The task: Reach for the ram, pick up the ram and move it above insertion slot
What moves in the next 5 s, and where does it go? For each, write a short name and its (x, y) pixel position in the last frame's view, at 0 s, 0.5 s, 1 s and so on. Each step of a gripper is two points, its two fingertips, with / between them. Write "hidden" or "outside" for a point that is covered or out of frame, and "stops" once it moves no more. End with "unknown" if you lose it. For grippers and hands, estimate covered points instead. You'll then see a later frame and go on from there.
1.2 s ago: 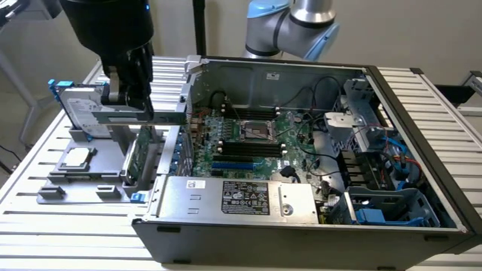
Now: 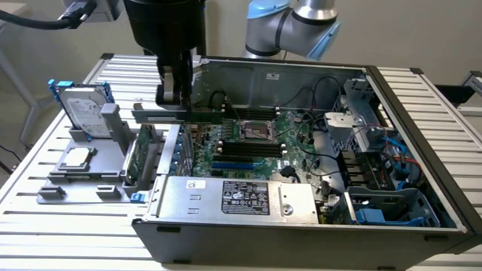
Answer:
green RAM module: (178, 117) (192, 114) (205, 111) (215, 107) (223, 103) (231, 99) (239, 95) (246, 91) (251, 92) (255, 93) (255, 93)
gripper: (191, 116)/(191, 118) (206, 115)/(206, 116) (219, 111)/(219, 113) (228, 107)/(228, 108) (237, 102)/(237, 103) (243, 97)/(244, 98) (249, 92)/(249, 93) (255, 91)/(255, 92) (260, 92)/(260, 93) stops

